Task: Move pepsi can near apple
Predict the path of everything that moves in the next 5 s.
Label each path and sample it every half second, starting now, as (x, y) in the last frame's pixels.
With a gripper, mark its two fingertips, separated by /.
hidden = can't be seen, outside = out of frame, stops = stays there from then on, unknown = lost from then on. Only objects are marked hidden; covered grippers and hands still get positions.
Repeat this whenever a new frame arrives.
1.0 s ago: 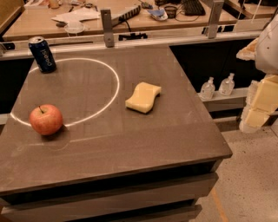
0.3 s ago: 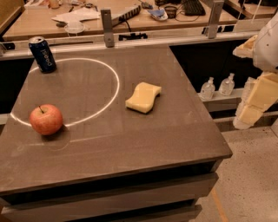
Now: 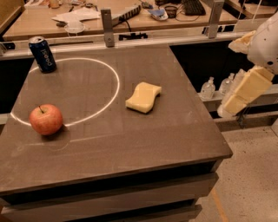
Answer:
robot gripper: (222, 113)/(230, 46) (185, 97)/(199, 37) (169, 89)/(185, 33) (157, 87)/(176, 34) (125, 82)/(149, 36) (99, 76)/(123, 36) (72, 70)/(97, 35) (49, 66)/(75, 36) (34, 66)/(60, 39) (30, 66)/(50, 43) (27, 63)/(38, 48)

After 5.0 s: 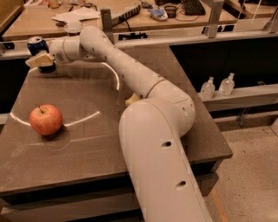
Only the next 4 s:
blue pepsi can: (41, 55) (48, 53) (64, 52) (78, 64) (89, 76) (88, 86) (81, 93) (76, 99) (76, 99)
robot gripper: (27, 63)/(38, 48) (35, 59)/(43, 47) (53, 57)/(60, 45) (68, 72)/(74, 55) (80, 86)/(86, 65) (77, 96)/(83, 74) (71, 106)/(77, 82) (72, 115)/(81, 84) (87, 123)/(101, 74)

